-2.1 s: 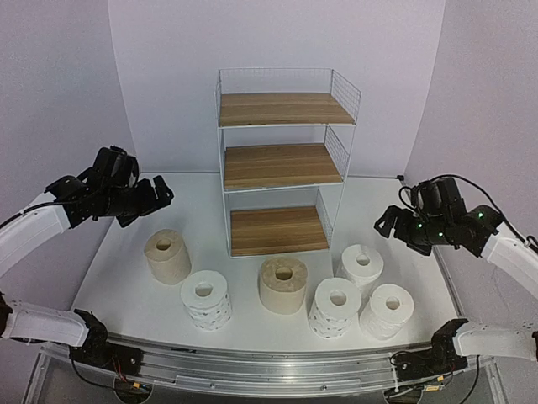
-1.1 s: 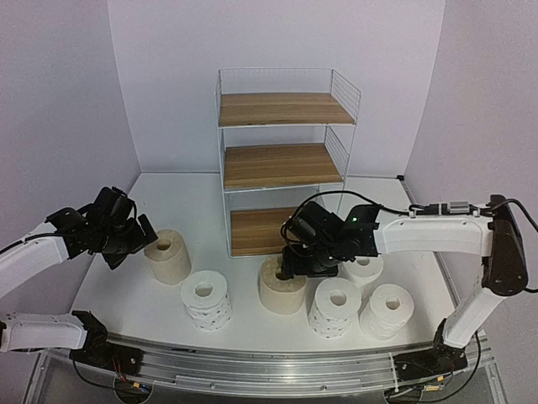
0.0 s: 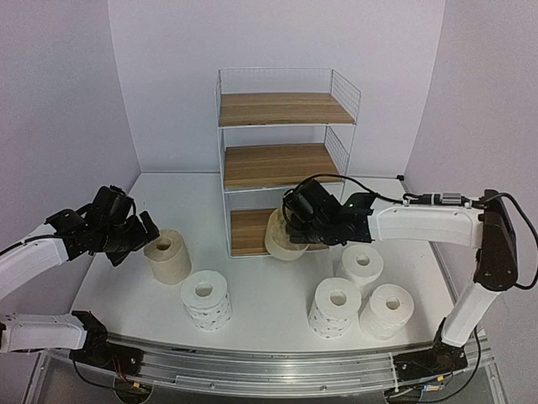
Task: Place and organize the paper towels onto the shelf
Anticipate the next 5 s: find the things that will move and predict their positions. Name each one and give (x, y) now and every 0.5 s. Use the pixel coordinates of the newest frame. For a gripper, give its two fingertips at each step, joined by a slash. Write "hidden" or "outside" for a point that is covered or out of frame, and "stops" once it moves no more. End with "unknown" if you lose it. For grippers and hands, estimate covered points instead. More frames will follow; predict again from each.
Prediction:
brown paper roll: (287, 234) (290, 226) (293, 222) (296, 224) stops
brown paper roll: (167, 257) (167, 257) (167, 257) (167, 257) (167, 257) (167, 257) (167, 257) (171, 252) (187, 231) (230, 250) (242, 256)
robot's left gripper: (128, 250)/(156, 230) (130, 249)/(158, 230) (131, 250)/(159, 230) (131, 252)/(158, 231) (131, 252)/(157, 230) (128, 254)/(155, 233) (130, 264)/(155, 244) (151, 258)/(161, 249) (168, 231)/(171, 228) (214, 240)/(218, 239) (226, 248)/(231, 248)
robot's right gripper: (299, 227)/(306, 228) (302, 221)/(310, 221) (306, 218)/(313, 219) (306, 218)/(317, 218) (301, 216)/(320, 218) (300, 224)/(320, 224) (294, 242)/(313, 241) (297, 249)/(315, 247) (277, 258)/(296, 245) (255, 269)/(267, 240) (248, 272)/(264, 242)

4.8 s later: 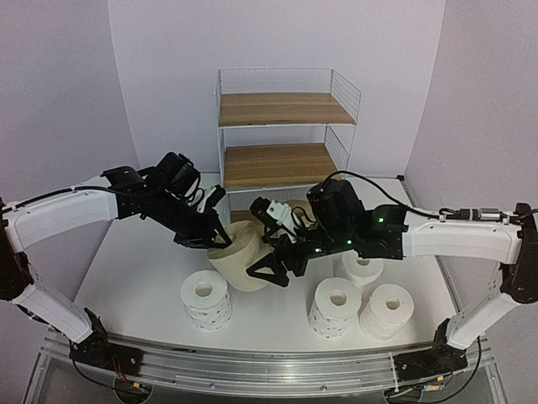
brown paper roll: (241, 256) (242, 257) (245, 255) (248, 257) (256, 258) (265, 246) (257, 232) (251, 225) stops
robot's left gripper: (226, 247)/(230, 246) (227, 248)/(231, 248) (230, 246)/(234, 246) (232, 247)/(236, 247) (226, 234)/(246, 232) (178, 206)/(212, 199) (141, 229)/(177, 218) (135, 229)/(170, 216) (136, 230)/(170, 216) (137, 230)/(171, 216) (141, 231)/(175, 217)
robot's right gripper: (249, 272)/(264, 241) (245, 270)/(263, 241) (244, 262)/(265, 232) (250, 256)/(257, 246) (257, 254)/(265, 246) (267, 246)/(277, 240) (254, 228)/(266, 224) (251, 228)/(262, 225) (247, 227)/(266, 224) (246, 232)/(275, 228) (245, 234)/(278, 228)

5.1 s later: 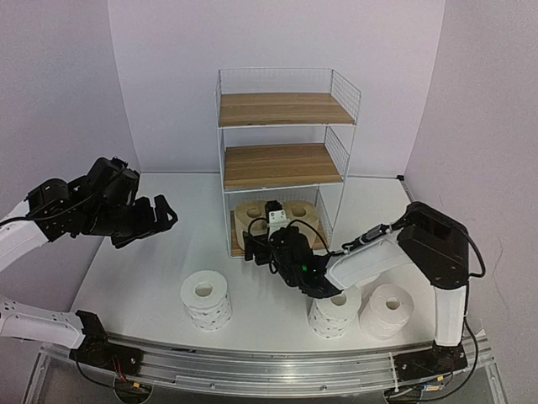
floral white paper roll: (335, 308) (335, 308) (335, 308) (333, 307) (327, 305) (305, 284) (288, 287) (285, 289) (283, 290) (283, 280) (277, 236)
robot's left gripper: (142, 232)/(176, 219) (160, 238)/(193, 228) (183, 236)/(213, 232) (199, 236)/(225, 236) (220, 238)/(233, 251) (239, 250)/(247, 272) (260, 262)/(262, 293) (270, 274)/(260, 306) (269, 284)/(265, 300) (269, 277)/(267, 292) (261, 237)/(269, 248)
robot's right gripper: (246, 234)/(279, 228) (283, 247)/(319, 246) (338, 280)/(372, 284) (342, 297)/(368, 300) (343, 300)/(353, 302) (320, 274)/(330, 277) (303, 274)/(312, 276) (297, 272)/(304, 272) (296, 274)/(303, 274) (311, 244)/(331, 243) (325, 232)/(343, 225)

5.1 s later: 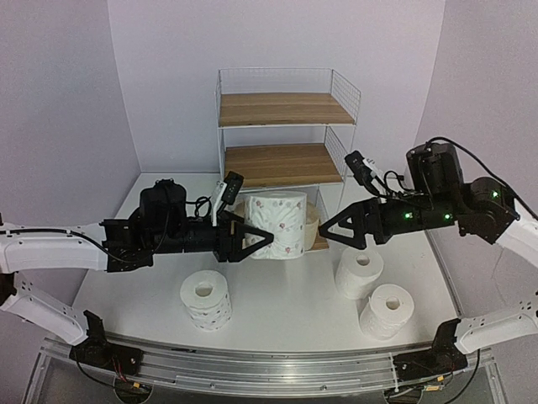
floral white paper roll: (276, 225) (290, 184) (306, 171) (311, 162) (310, 153) (310, 149) (310, 147) (318, 147) stops
robot's left gripper: (260, 228)/(271, 236) (272, 185)/(291, 190) (291, 180)/(313, 185) (293, 167)/(316, 172) (296, 165)/(318, 168) (296, 157)/(317, 158) (297, 153)/(319, 154) (297, 156)/(332, 159) (302, 166)/(341, 173) (283, 215)/(319, 228) (210, 257)/(248, 261)
robot's right gripper: (321, 230)/(340, 222) (359, 205)/(386, 208) (380, 199)/(406, 205) (387, 203)/(412, 209) (387, 205)/(413, 211) (388, 205)/(415, 212) (388, 205)/(415, 213) (388, 205)/(415, 213) (385, 207)/(413, 214) (367, 218)/(397, 222) (335, 247)/(368, 243)

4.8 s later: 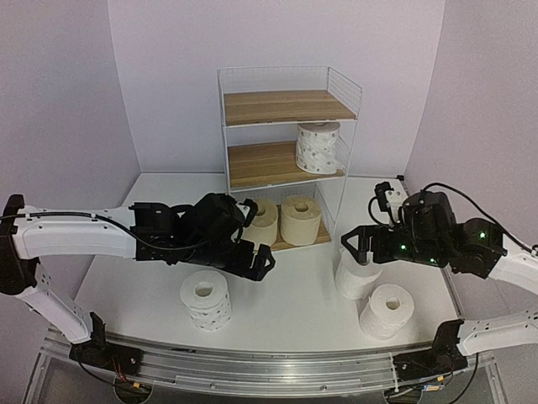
floral white paper roll: (207, 300) (207, 301) (207, 305) (208, 304) (235, 286) (243, 281) (245, 288) (249, 284) (264, 247) (260, 175) (257, 159)
robot's left gripper: (237, 254)/(273, 264) (167, 270)/(202, 267) (175, 290)/(204, 286) (187, 299)/(203, 298) (218, 276)/(228, 278) (226, 270)/(235, 273) (233, 274)/(240, 277) (232, 277)/(239, 281) (211, 216)/(244, 226) (160, 201)/(197, 199) (162, 212)/(199, 211)
robot's right gripper: (343, 239)/(375, 236) (323, 254)/(355, 251) (307, 265)/(338, 260) (287, 272)/(311, 262) (261, 314)/(269, 280) (258, 307)/(266, 269) (253, 299)/(264, 261) (253, 291)/(256, 278) (267, 253)/(276, 240) (261, 165)/(278, 157) (255, 158)/(271, 153)

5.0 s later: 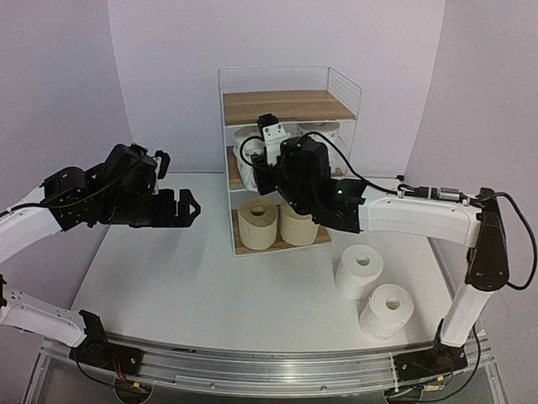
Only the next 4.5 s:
plain white paper roll: (359, 272) (359, 272) (359, 272) (359, 272) (359, 272) (358, 272) (356, 276) (352, 286) (348, 288) (341, 284)
robot's left gripper: (162, 213)/(199, 211) (161, 217)/(197, 213) (163, 217)/(198, 211) (181, 233)/(213, 233) (194, 245)/(222, 246) (203, 250)/(228, 256) (219, 249)/(240, 262) (221, 248)/(241, 261) (224, 251)/(244, 263) (232, 259)/(250, 275)
robot's right gripper: (256, 158)/(272, 152) (248, 151)/(271, 148) (240, 165)/(278, 159) (295, 196)/(335, 193) (361, 239)/(391, 249) (361, 251)/(378, 258) (359, 257)/(378, 264) (348, 266)/(372, 274) (350, 273)/(370, 278) (354, 280)/(363, 282)

